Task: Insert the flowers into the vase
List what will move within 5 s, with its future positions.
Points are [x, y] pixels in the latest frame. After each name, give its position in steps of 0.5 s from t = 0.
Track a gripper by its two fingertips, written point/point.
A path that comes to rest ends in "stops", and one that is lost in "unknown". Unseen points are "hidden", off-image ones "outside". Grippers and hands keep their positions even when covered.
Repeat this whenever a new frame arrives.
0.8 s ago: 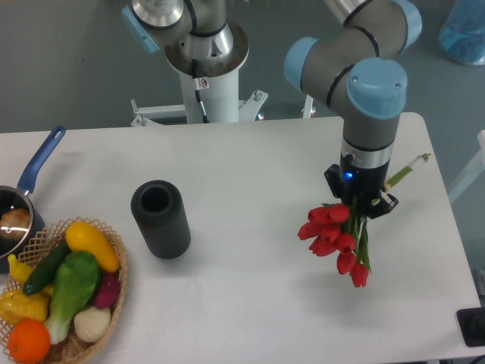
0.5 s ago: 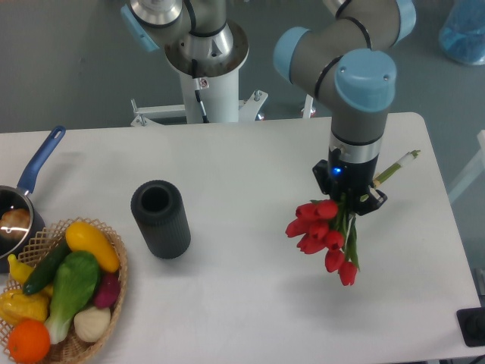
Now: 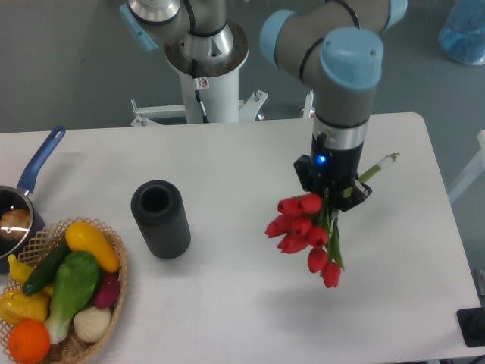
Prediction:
red tulip bouquet: [315, 224] [260, 207] [201, 178] [163, 146] [148, 123] [147, 127] [148, 141] [151, 162] [153, 185] [150, 193] [146, 193]
gripper: [327, 214]/[327, 214] [274, 197]/[274, 197] [198, 188]/[198, 188] [169, 162]/[169, 162] [142, 139]/[142, 139] [142, 144]/[142, 144] [142, 153]/[142, 153] [148, 169]/[147, 167] [156, 198]/[153, 194] [177, 215]/[151, 179] [189, 216]/[161, 179]

